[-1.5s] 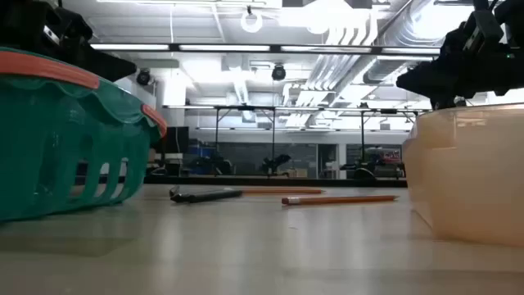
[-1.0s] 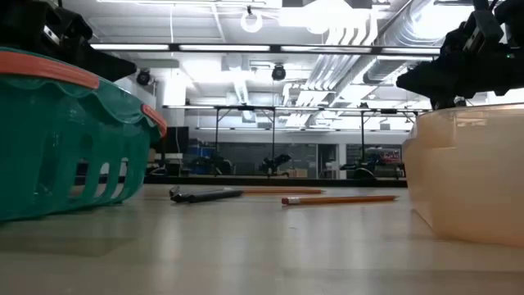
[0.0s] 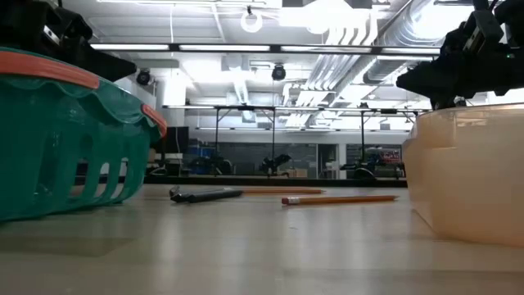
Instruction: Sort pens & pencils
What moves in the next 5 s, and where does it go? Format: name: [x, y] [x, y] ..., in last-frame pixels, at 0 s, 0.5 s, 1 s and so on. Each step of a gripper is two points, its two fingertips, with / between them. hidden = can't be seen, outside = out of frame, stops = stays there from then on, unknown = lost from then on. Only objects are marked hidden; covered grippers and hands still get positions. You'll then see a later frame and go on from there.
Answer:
robot's left gripper: [136, 59]/[136, 59] [137, 59]/[137, 59] [137, 59]/[136, 59] [137, 59]/[136, 59] [137, 58]/[137, 58] [137, 58]/[136, 58] [135, 48]/[135, 48] [138, 36]/[138, 36] [141, 29]/[141, 29] [173, 67]/[173, 67] [169, 125]/[169, 125]

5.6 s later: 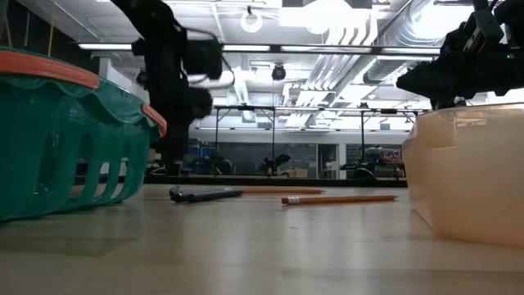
black pen: [174, 191] [174, 191] [174, 191] [174, 191] [174, 191] [174, 191] [174, 191] [174, 191] [179, 186] [187, 174] [222, 91]
robot's left gripper: [171, 158]/[179, 155] [182, 163]/[185, 162] [193, 147]/[183, 152] [195, 159]/[181, 162] [194, 165]/[180, 167] [191, 155]/[177, 156] [188, 168]/[173, 168] [179, 181]/[163, 181] [178, 185]/[168, 186] [192, 164]/[190, 165] [232, 76]/[231, 76]
robot's right gripper: [396, 81]/[396, 83] [397, 82]/[396, 84] [397, 82]/[396, 85] [397, 84]/[396, 86] [397, 88]/[396, 90] stops

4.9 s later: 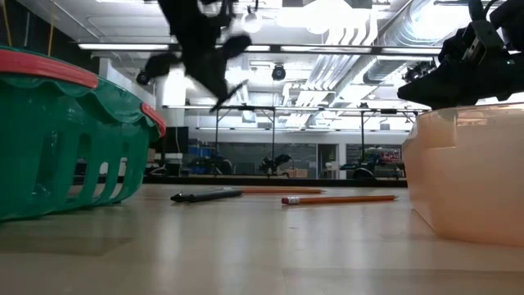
black pen: [229, 95] [172, 64] [114, 83] [59, 126] [55, 168] [56, 197] stops
robot's left gripper: [228, 89]/[227, 89] [176, 55]/[177, 54] [89, 26]/[90, 25] [49, 86]/[53, 84] [39, 125]/[43, 124] [22, 122]/[37, 119] [125, 56]/[135, 53] [185, 87]/[191, 85] [197, 144]/[202, 144] [216, 152]/[221, 151] [207, 175]/[212, 177]
robot's right gripper: [397, 91]/[397, 93] [397, 91]/[397, 93] [397, 91]/[397, 93] [397, 91]/[397, 93] [397, 91]/[397, 93] [398, 93]/[397, 95] [398, 93]/[397, 95] [398, 93]/[397, 95] [399, 99]/[398, 101] [399, 104]/[399, 106] [399, 104]/[399, 106]

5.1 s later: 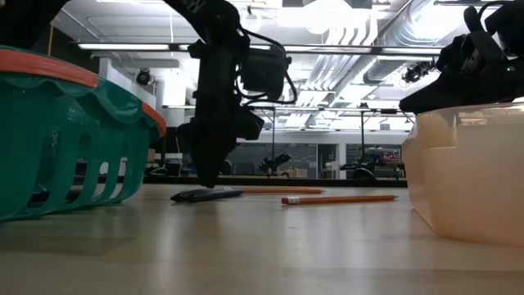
black pen: [201, 193] [201, 193] [201, 193] [201, 192] [197, 193] [198, 193] [203, 190] [208, 176] [217, 138] [176, 96] [104, 105]
black pen: [215, 196] [215, 196] [215, 196] [219, 196] [217, 196] [217, 196] [220, 196] [225, 196] stops
orange pencil: [277, 192] [277, 192] [277, 192] [277, 192] [277, 192] [277, 192] [280, 192] [286, 192] stops
robot's left gripper: [206, 176]/[211, 178] [208, 176]/[213, 177] [203, 178]/[208, 180] [191, 177]/[195, 179] [188, 177]/[192, 178] [196, 177]/[201, 177] [194, 188]/[199, 190] [198, 187]/[199, 188] [221, 128]/[222, 128] [186, 79]/[187, 79] [111, 80]/[113, 79]

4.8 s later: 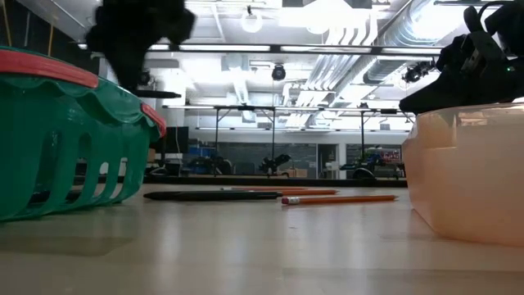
black pen: [133, 93] [72, 122] [65, 152] [59, 197] stops
black pen: [209, 195] [209, 195] [209, 195] [209, 195] [209, 195] [209, 195] [209, 195] [209, 195] [210, 189] [222, 138] [196, 75]
robot's left gripper: [133, 85]/[133, 85] [60, 101]/[62, 100] [55, 129]/[59, 127] [90, 72]/[104, 67] [178, 109]/[189, 104] [223, 157]/[231, 157] [230, 171]/[237, 173] [211, 189]/[218, 192] [216, 190]/[217, 190] [243, 130]/[244, 130] [223, 60]/[224, 59]

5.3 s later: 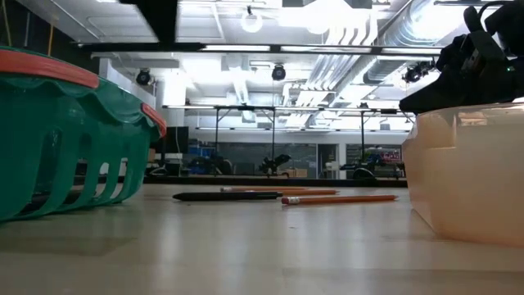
black pen: [142, 48] [87, 83] [79, 120] [72, 158] [65, 188] stops
black pen: [228, 196] [228, 196] [228, 196] [228, 196] [228, 196] [228, 196] [228, 196] [228, 196] [228, 196] [231, 174] [233, 147]
robot's left gripper: [171, 40]/[172, 40] [115, 73]/[117, 72] [68, 137]/[69, 136] [64, 117]/[75, 113] [170, 53]/[179, 46] [213, 134]/[221, 130] [234, 150]/[244, 149] [230, 179]/[238, 182] [228, 192]/[232, 195] [232, 195]/[233, 195] [240, 136]/[240, 136]

